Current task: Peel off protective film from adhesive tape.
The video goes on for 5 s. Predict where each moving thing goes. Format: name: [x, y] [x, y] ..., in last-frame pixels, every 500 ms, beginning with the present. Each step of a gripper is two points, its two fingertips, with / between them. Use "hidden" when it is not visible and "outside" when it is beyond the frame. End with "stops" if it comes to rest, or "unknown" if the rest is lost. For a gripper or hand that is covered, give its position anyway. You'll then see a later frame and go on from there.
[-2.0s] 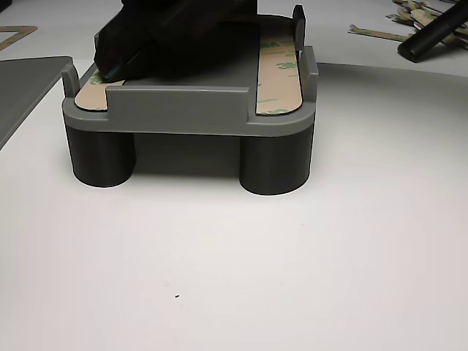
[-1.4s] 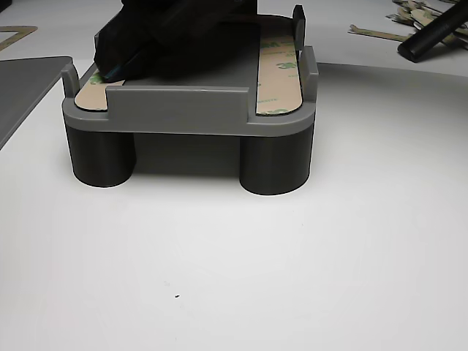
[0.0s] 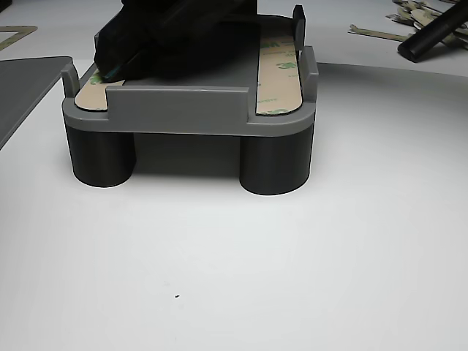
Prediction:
left gripper: outside [9, 97]/[16, 92] [26, 103]/[32, 99] [54, 114]/[60, 110] [67, 125]/[72, 122] [72, 131]/[77, 128] [72, 133]/[78, 130] [73, 135]/[79, 132] [75, 135]/[80, 131] [76, 133]/[81, 130] [78, 132]/[83, 128]

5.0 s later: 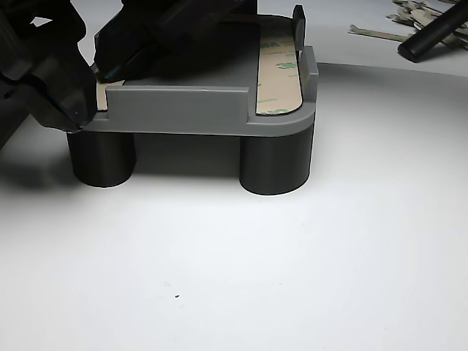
left gripper: [78, 132]/[83, 128] [77, 132]/[82, 129] [77, 133]/[82, 129] [77, 133]/[82, 129] [77, 132]/[82, 129] [78, 132]/[83, 128] [78, 129]/[83, 125] [78, 126]/[83, 122] [80, 122]/[86, 119] [83, 119]/[89, 115] [86, 116]/[92, 113]

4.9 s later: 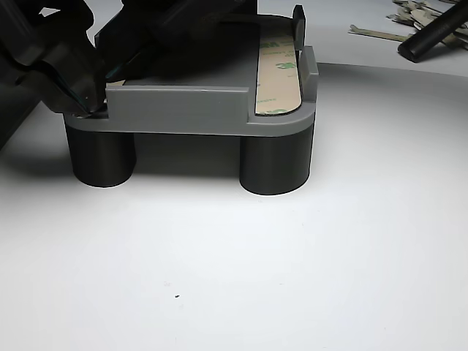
left gripper: [86, 116]/[92, 113] [87, 117]/[92, 113] [87, 118]/[93, 114] [87, 114]/[93, 111] [87, 110]/[92, 106] [86, 105]/[92, 102] [82, 108]/[88, 105] [78, 113]/[83, 110] [73, 118]/[78, 115] [73, 114]/[79, 111] [74, 108]/[80, 104]

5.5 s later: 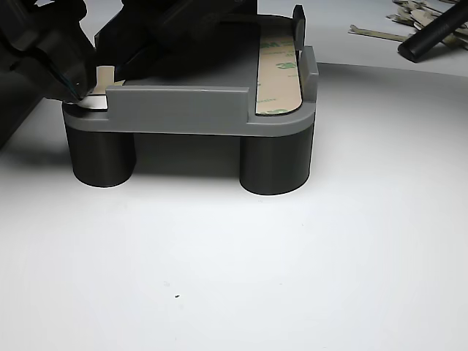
left gripper: [76, 102]/[82, 98] [77, 105]/[83, 102] [79, 109]/[84, 105] [82, 110]/[87, 106] [83, 110]/[89, 106] [83, 109]/[89, 106] [83, 109]/[89, 105] [78, 109]/[84, 105] [72, 108]/[77, 105] outside outside

